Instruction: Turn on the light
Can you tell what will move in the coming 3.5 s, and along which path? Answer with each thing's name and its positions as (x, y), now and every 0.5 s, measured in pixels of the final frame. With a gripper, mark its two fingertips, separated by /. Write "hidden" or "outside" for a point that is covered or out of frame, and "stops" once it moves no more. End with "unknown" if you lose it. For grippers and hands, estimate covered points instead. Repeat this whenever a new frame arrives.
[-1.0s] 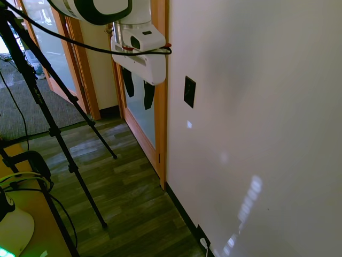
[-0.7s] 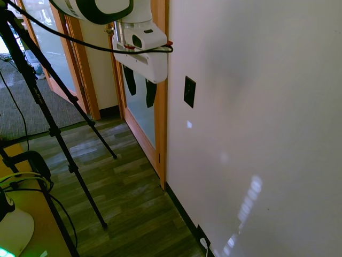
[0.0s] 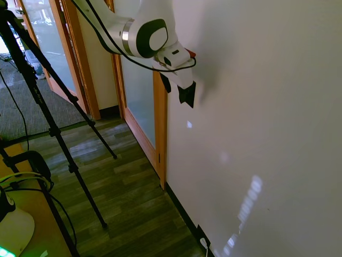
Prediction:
robot gripper: (169, 92)/(182, 103) (178, 92)/(190, 102) (179, 92)/(189, 101) (182, 92)/(189, 98) (185, 91)/(189, 95) (187, 91)/(189, 93) stops

